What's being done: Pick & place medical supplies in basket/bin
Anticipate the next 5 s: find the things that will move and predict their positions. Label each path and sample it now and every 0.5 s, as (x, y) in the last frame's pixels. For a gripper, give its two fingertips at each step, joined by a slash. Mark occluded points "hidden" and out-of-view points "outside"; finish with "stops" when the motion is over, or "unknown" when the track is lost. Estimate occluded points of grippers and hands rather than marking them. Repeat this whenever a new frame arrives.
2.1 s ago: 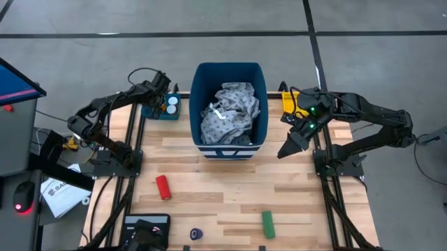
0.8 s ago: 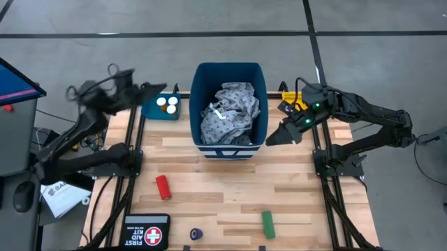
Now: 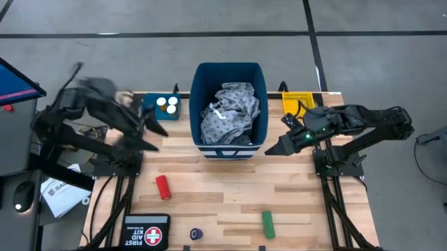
red bandage roll: (163, 187) (163, 187) (163, 187) (163, 187) (172, 184) (190, 177) (220, 176) (242, 167) (245, 169) (237, 194) (237, 197)
robot's left gripper: (169, 136)/(160, 148) (147, 176)/(138, 188) (158, 182)/(149, 192) (162, 182)/(153, 191) (169, 183)/(161, 192) (184, 175)/(183, 177) (219, 174)/(219, 177) (240, 166)/(240, 170) (245, 168)/(245, 171) (238, 200)/(237, 203) (243, 192)/(241, 195)
robot's right gripper: (265, 152)/(269, 151) (265, 153)/(269, 151) (263, 150)/(267, 148) (261, 149)/(264, 147) (263, 155)/(265, 152) (264, 156)/(266, 153) (270, 166)/(266, 158) (269, 191)/(266, 178) (255, 186)/(253, 172) (255, 194)/(250, 177) (255, 199)/(249, 179)

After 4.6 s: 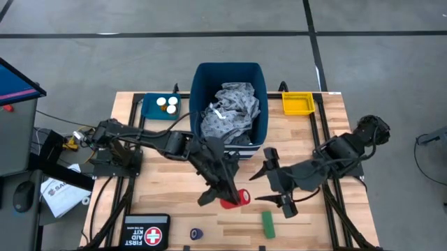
red bandage roll: (235, 199) (237, 196) (239, 193) (239, 193) (239, 195) (240, 196) (240, 197) (245, 195) (256, 191) (264, 150) (270, 108)
robot's left gripper: (239, 199)/(237, 202) (243, 193)/(242, 195) (244, 192)/(243, 194) (242, 195)/(241, 197) (243, 197)/(241, 199) (243, 197)/(242, 199) (243, 198)/(241, 200) (241, 197)/(236, 205) (224, 184)/(209, 194) (208, 202)/(192, 215) (184, 209)/(172, 221)
robot's right gripper: (255, 197)/(250, 179) (254, 198)/(248, 179) (249, 196)/(243, 177) (247, 200)/(241, 181) (247, 201)/(241, 182) (247, 199)/(242, 184) (247, 199)/(243, 188) (248, 202)/(244, 190) (264, 191)/(260, 179) (268, 151)/(269, 142) (269, 106)/(273, 99)

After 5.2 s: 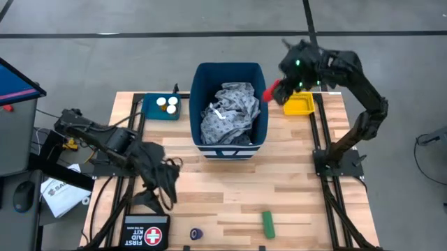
red bandage roll: (273, 91) (295, 93) (295, 93) (295, 94) (295, 96) (294, 95) (293, 96) (293, 94) (281, 101) (286, 95) (286, 96)
small yellow basket: (298, 103) (298, 103) (298, 103) (298, 103) (298, 103) (298, 103) (298, 103) (297, 103) (287, 104) stops
robot's left gripper: (176, 204)/(165, 215) (181, 181)/(172, 194) (185, 172)/(178, 185) (189, 162)/(184, 175) (190, 160)/(186, 172) (191, 159)/(186, 171) stops
robot's right gripper: (275, 89)/(280, 83) (295, 88)/(300, 84) (295, 85)/(301, 84) (295, 89)/(302, 89) (295, 91)/(301, 91) (294, 91)/(300, 91) (295, 92)/(300, 95) (296, 90)/(300, 94) (284, 96)/(288, 99) (288, 90)/(293, 92) (287, 90)/(292, 93)

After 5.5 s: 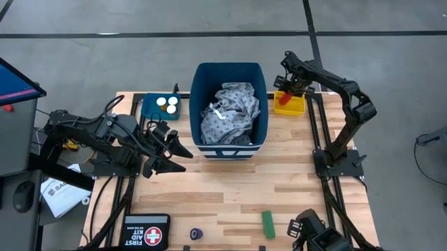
robot's left gripper: (193, 157)/(186, 169) (193, 157)/(186, 169) (193, 157)/(186, 169) (193, 157)/(186, 169) (193, 157)/(186, 169) (191, 162)/(182, 174) (187, 164)/(173, 176) (185, 159)/(169, 172) (182, 155)/(165, 169) (181, 154)/(162, 168) (176, 167)/(156, 181)
robot's right gripper: (288, 93)/(293, 94) (287, 93)/(293, 95) (286, 94)/(292, 96) (282, 93)/(292, 96) (280, 84)/(289, 87) (272, 58)/(281, 60) (246, 65)/(248, 64) (256, 171)/(262, 163) (268, 223)/(282, 215) (262, 215)/(282, 208) (266, 216)/(283, 209)

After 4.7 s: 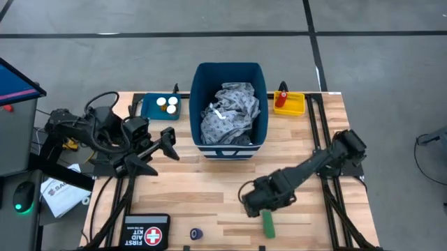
robot's right gripper: (258, 214)/(277, 207) (266, 218)/(283, 211) (262, 214)/(279, 210) (260, 220)/(277, 216) (258, 218)/(275, 214) (261, 219)/(274, 216) (262, 219)/(275, 216) (262, 219)/(275, 216) (263, 219)/(271, 217) (261, 219)/(267, 218) (260, 216)/(266, 216)

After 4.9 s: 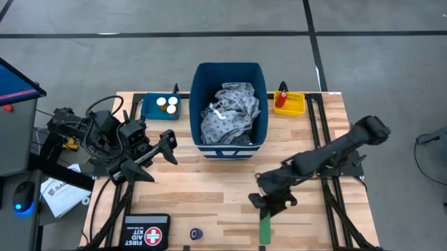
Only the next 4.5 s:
green bandage roll: (265, 229) (262, 193) (277, 131) (284, 117) (291, 103) (299, 89) (296, 94) (293, 97) (290, 99) (290, 99)
robot's left gripper: (176, 164)/(155, 179) (177, 162)/(156, 177) (181, 152)/(162, 168) (185, 143)/(168, 158) (188, 134)/(174, 150) (196, 132)/(184, 147) (197, 124)/(186, 137) (197, 121)/(187, 134) (197, 119)/(187, 131) (197, 118)/(187, 129)
robot's right gripper: (261, 219)/(267, 218) (262, 182)/(267, 183) (282, 124)/(286, 125) (303, 99)/(309, 100) (310, 84)/(318, 84) (303, 82)/(309, 82) (299, 86)/(305, 87) (298, 92)/(304, 93) (293, 95)/(298, 96) (291, 95)/(297, 95)

